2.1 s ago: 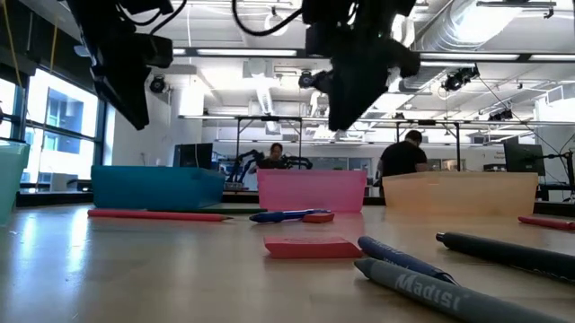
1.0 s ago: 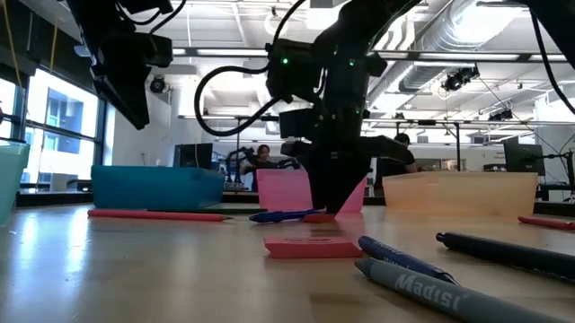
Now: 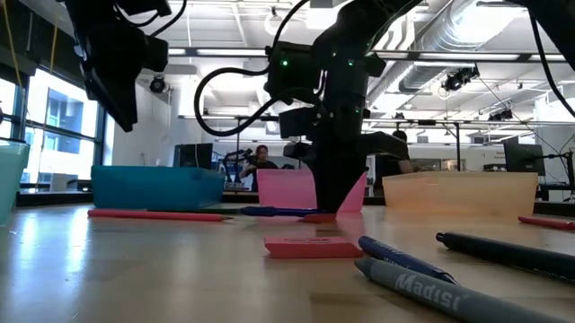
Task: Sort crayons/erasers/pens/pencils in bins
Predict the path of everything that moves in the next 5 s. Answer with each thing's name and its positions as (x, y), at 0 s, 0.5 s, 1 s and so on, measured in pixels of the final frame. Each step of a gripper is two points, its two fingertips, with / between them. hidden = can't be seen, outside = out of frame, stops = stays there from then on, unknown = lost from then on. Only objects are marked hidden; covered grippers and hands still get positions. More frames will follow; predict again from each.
blue pen: (286, 212) (284, 199) (279, 137) hidden hidden hidden hidden (257, 7) (249, 25) (210, 91) (170, 142)
robot's left gripper: (130, 130)/(134, 124) (109, 138)/(110, 133) (131, 139)/(128, 134) (203, 102)/(202, 93) (249, 27)/(252, 9) outside outside outside outside (214, 85)/(214, 85) (174, 133)/(176, 132)
robot's right gripper: (331, 219)/(330, 219) (330, 202)/(329, 201) (318, 150)/(318, 150) (311, 80)/(311, 80) (299, 25)/(299, 25) outside (264, 19)/(264, 19) (265, 24)/(265, 25) (268, 31)/(271, 35) (292, 68)/(296, 71) (298, 76)/(303, 78)

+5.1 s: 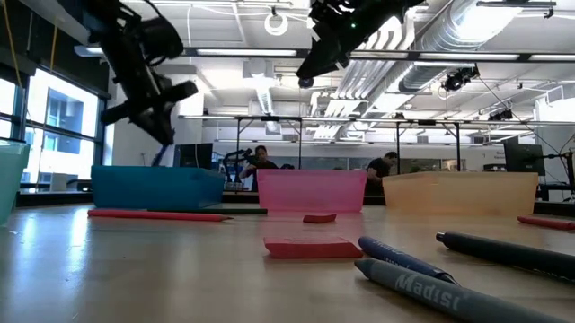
robot's left gripper: (168, 143)/(170, 142) (159, 166)/(165, 165) (166, 148)/(179, 145) (194, 95)/(200, 88) (180, 103)/(183, 95) (180, 103)/(183, 96) (180, 103)/(183, 96) (180, 103)/(183, 96) (180, 103)/(183, 96) (167, 103)/(169, 97) (162, 87)/(164, 81)
robot's right gripper: (298, 76)/(303, 78) (298, 76)/(303, 78) (299, 78)/(303, 82) (306, 82)/(305, 84) (320, 84)/(313, 89) (328, 141)/(313, 141) (332, 185)/(313, 183) (328, 207)/(306, 203) (338, 224)/(319, 222) (339, 226)/(333, 225) (330, 210)/(326, 209)

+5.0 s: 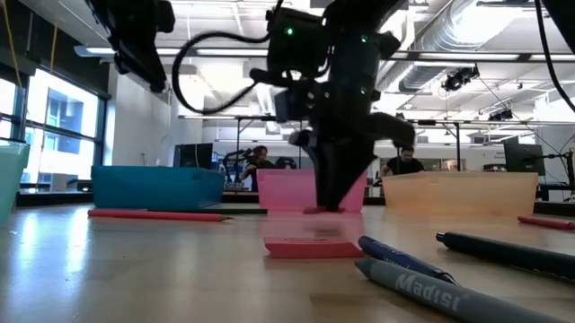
pink eraser: (323, 210) (287, 159) (278, 135) hidden hidden hidden hidden hidden hidden hidden hidden
robot's left gripper: (162, 87)/(164, 81) (163, 86)/(164, 79) (163, 86)/(164, 80) (179, 78)/(182, 71) (189, 93)/(197, 82) (193, 103)/(199, 90) (191, 115)/(199, 103) (187, 122)/(198, 114) (168, 148)/(177, 143) (178, 169)/(186, 166) (174, 199)/(181, 200)
robot's right gripper: (330, 210)/(326, 209) (289, 162)/(288, 161) (292, 132)/(292, 132) (310, 151)/(311, 151) (311, 182)/(311, 183) (311, 182)/(313, 183) (320, 160)/(322, 163) (326, 117)/(329, 122) (342, 83)/(346, 89) (346, 80)/(350, 85) (343, 78)/(348, 82)

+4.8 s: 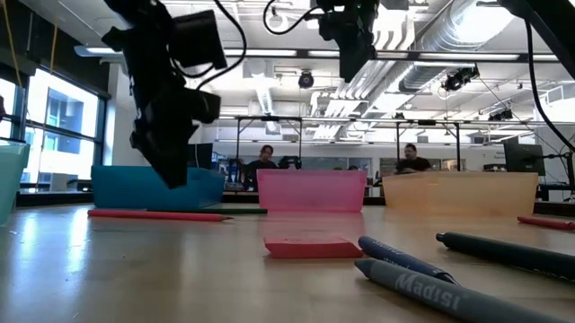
robot's left gripper: (175, 186)/(183, 185) (170, 210)/(176, 214) (171, 214)/(172, 218) (172, 217)/(172, 217) (177, 213)/(177, 213) (171, 214)/(171, 214) (174, 209)/(174, 209) (174, 208)/(174, 208) (161, 214)/(162, 214) (143, 214)/(140, 217) (142, 218)/(141, 218)
robot's right gripper: (344, 79)/(348, 83) (343, 73)/(348, 77) (352, 24)/(358, 31) (352, 5)/(357, 10) outside/(367, 0) outside/(377, 2) (413, 31)/(415, 37) (421, 51)/(423, 57) stops

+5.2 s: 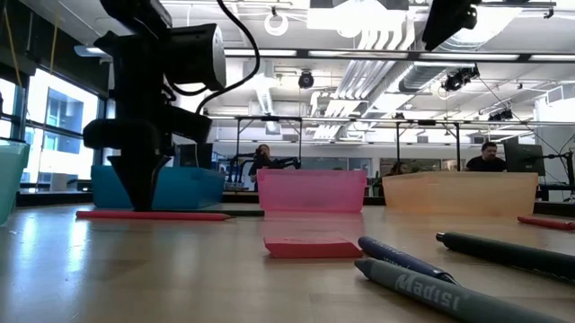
dark green pencil: (194, 213) (208, 214) (209, 215) (211, 216) (210, 216) (209, 216) (209, 214) (209, 210) (213, 210) (221, 210) (230, 210)
red pencil: (155, 215) (144, 217) stops
robot's left gripper: (142, 218)/(142, 218) (151, 213)/(151, 213) (158, 211)/(158, 211) (161, 211)/(161, 211) (147, 213)/(142, 213) (140, 218)/(134, 220) (139, 222)/(137, 223) (135, 223)/(135, 223) (137, 223)/(136, 223) (152, 222)/(152, 222) (164, 220)/(164, 220)
robot's right gripper: (424, 44)/(427, 51) (449, 52)/(453, 62) (414, 70)/(419, 88) (412, 87)/(419, 105) (412, 87)/(419, 106) (412, 87)/(419, 106) (412, 88)/(418, 106) (412, 83)/(418, 102) (391, 90)/(398, 108) (344, 111)/(354, 131) (318, 144)/(334, 169)

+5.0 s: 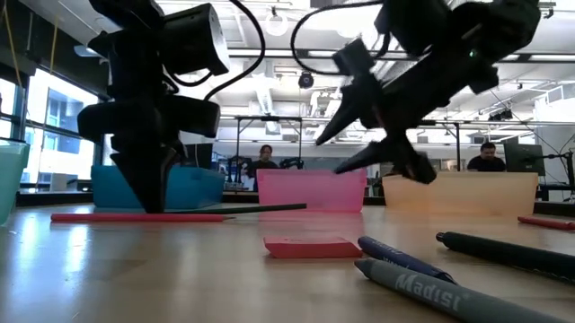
dark green pencil: (230, 210) (245, 206) (258, 203) (258, 202) (259, 199) (260, 198) (258, 194) (257, 191) (256, 188) (260, 178) (270, 146)
robot's left gripper: (164, 220)/(164, 220) (173, 218)/(173, 218) (188, 222)/(188, 222) (188, 225)/(188, 225) (190, 225)/(190, 225) (192, 224)/(192, 224) (193, 224)/(193, 224) (193, 224)/(193, 224) (197, 212)/(193, 213) (184, 189)/(181, 190) (192, 160)/(190, 158)
robot's right gripper: (318, 144)/(334, 169) (305, 179)/(324, 205) (303, 177)/(321, 203) (306, 181)/(320, 200) (307, 183)/(315, 194) (306, 182)/(315, 194) (306, 180)/(310, 187) (303, 175)/(304, 177) (302, 175)/(303, 176) (301, 163)/(302, 165) (303, 130)/(304, 132)

